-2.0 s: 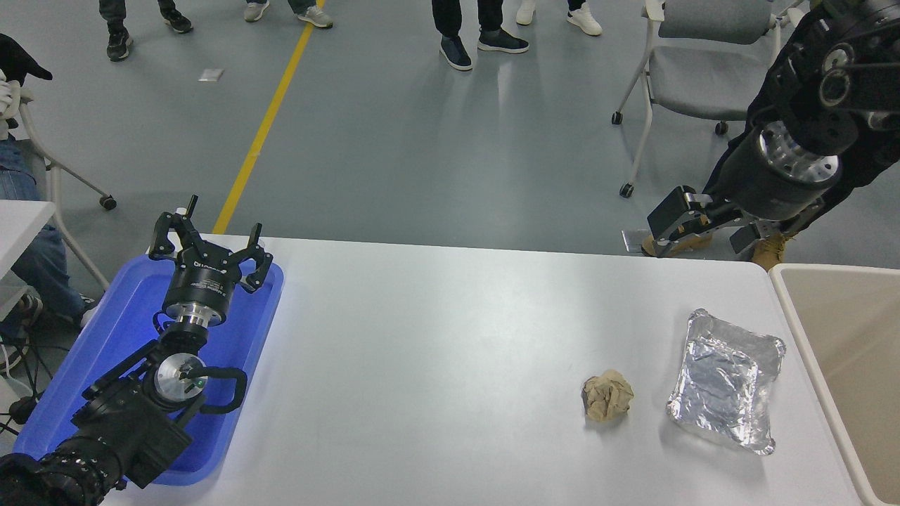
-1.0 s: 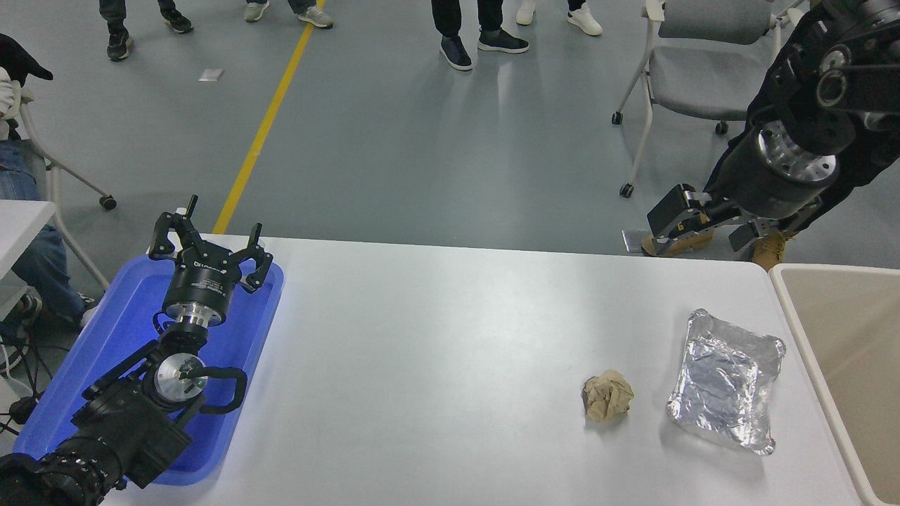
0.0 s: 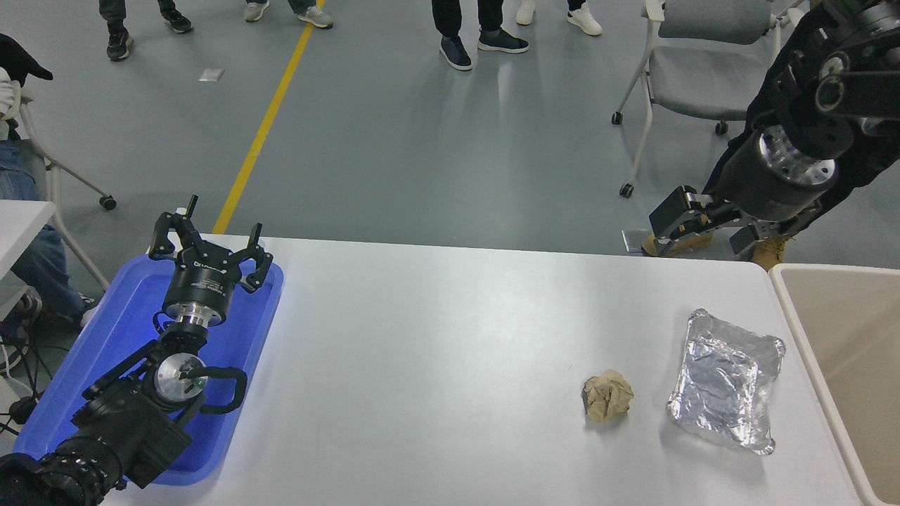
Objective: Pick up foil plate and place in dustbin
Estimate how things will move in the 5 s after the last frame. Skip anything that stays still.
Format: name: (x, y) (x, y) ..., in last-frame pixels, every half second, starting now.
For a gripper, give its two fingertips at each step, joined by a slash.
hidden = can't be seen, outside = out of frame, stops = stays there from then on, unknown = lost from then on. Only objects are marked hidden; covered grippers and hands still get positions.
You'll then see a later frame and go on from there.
silver foil plate: (727, 381) (727, 381) (727, 381) (727, 381) (727, 381) (727, 381) (727, 381) (730, 382) (736, 385) (747, 376) (765, 341)
robot's right gripper: (666, 250)/(737, 248) (683, 246)/(754, 247) (768, 247)/(843, 257) (808, 291)/(881, 311) (800, 340)/(866, 366) (776, 365)/(837, 393) (755, 380)/(813, 408) (753, 399)/(783, 414) (767, 415)/(767, 415) (772, 406)/(772, 406) (796, 364)/(796, 364)

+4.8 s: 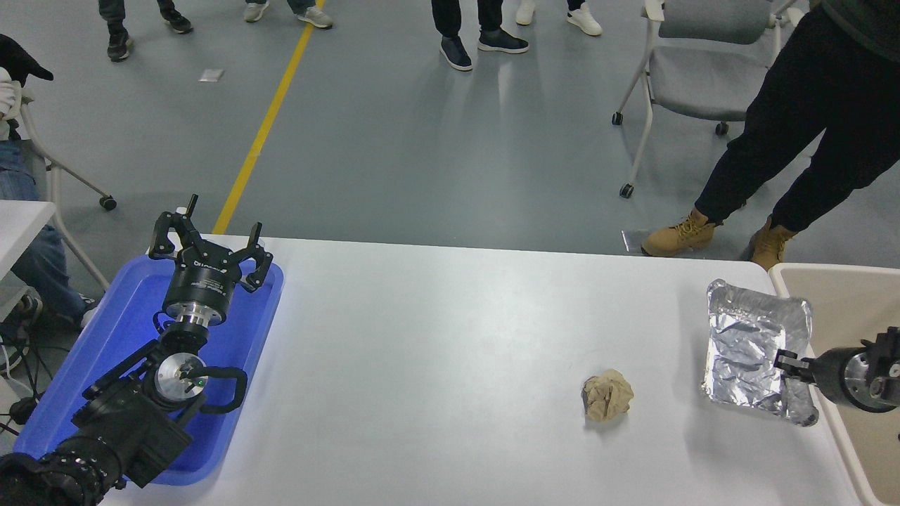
silver foil plate: (759, 351) (777, 319) (799, 282) (825, 243) (834, 231) (878, 239) (899, 279) (899, 319) (896, 345) (893, 366) hidden
robot's right gripper: (789, 378)/(789, 378) (808, 335)/(808, 335) (836, 306)/(836, 306) (860, 265)/(860, 265) (869, 253)/(869, 253) outside outside outside outside outside outside

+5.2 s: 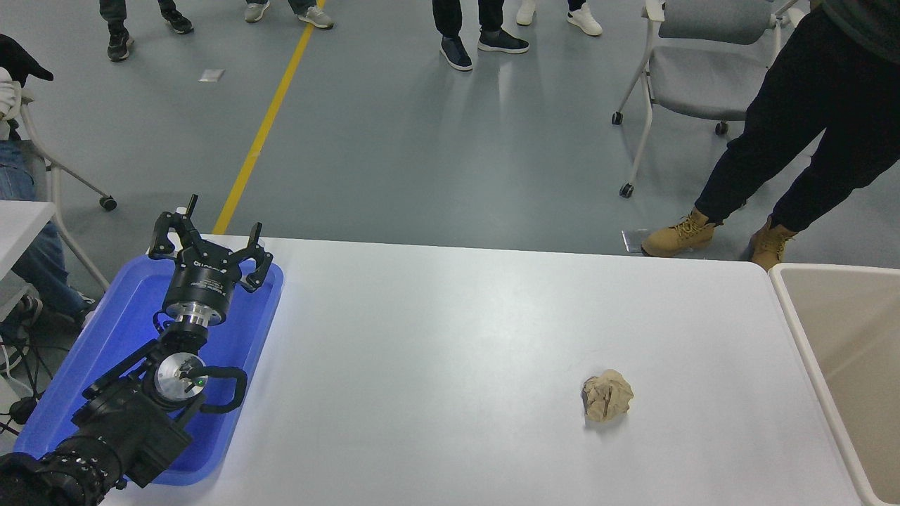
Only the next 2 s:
robot's right gripper: outside outside (854, 109)/outside (719, 120)/(779, 142) (673, 193)/(739, 207)

